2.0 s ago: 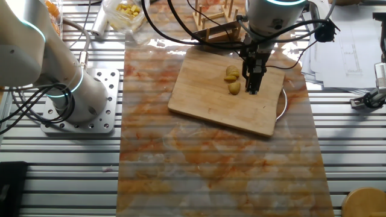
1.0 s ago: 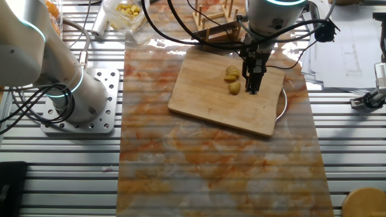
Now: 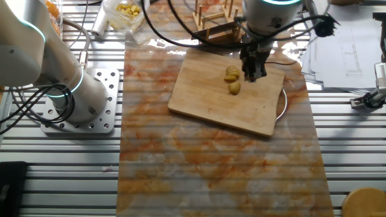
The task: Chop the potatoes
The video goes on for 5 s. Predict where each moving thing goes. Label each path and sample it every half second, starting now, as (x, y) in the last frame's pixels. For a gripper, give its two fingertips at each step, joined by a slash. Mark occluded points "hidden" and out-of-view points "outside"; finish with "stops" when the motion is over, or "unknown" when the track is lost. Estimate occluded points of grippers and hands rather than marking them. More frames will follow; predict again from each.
gripper: (245, 67)/(248, 82) (245, 69)/(245, 69) (246, 58)/(246, 58) (246, 58)/(246, 58) (246, 58)/(246, 58) (246, 58)/(246, 58) (245, 53)/(245, 53) (237, 30)/(241, 38) (229, 24)/(233, 34) (225, 19)/(229, 29) (223, 23)/(226, 33)

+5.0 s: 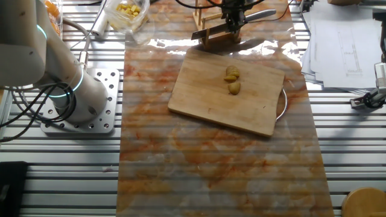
steel cleaver knife: (232, 25) (232, 25) (232, 25) (232, 25) (232, 25) (232, 25) (232, 25) (232, 25) (232, 25) (232, 21) (232, 15)
gripper: (223, 23)/(226, 33) (222, 26)/(226, 36) (222, 29)/(225, 38) (222, 32)/(223, 37) (222, 32)/(223, 37) (222, 33)/(223, 38) (221, 33)/(223, 38) (221, 33)/(223, 38) (222, 34)/(223, 36) (224, 31)/(224, 31) (225, 25)/(225, 25)

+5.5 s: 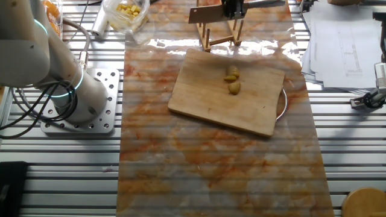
steel cleaver knife: (233, 10) (234, 26) (236, 47) (238, 68) (240, 72) (241, 72) (240, 72) (241, 73) (242, 75) stops
wooden peg rack: (218, 28) (218, 28) (218, 28) (218, 28) (220, 24) (221, 20) stops
gripper: (224, 20)/(224, 21) (231, 36)/(232, 36) (237, 66)/(237, 67) (229, 77)/(229, 77) (229, 78)/(229, 79) (231, 78)/(231, 78) (231, 78)/(231, 78) (232, 79)/(232, 79) stops

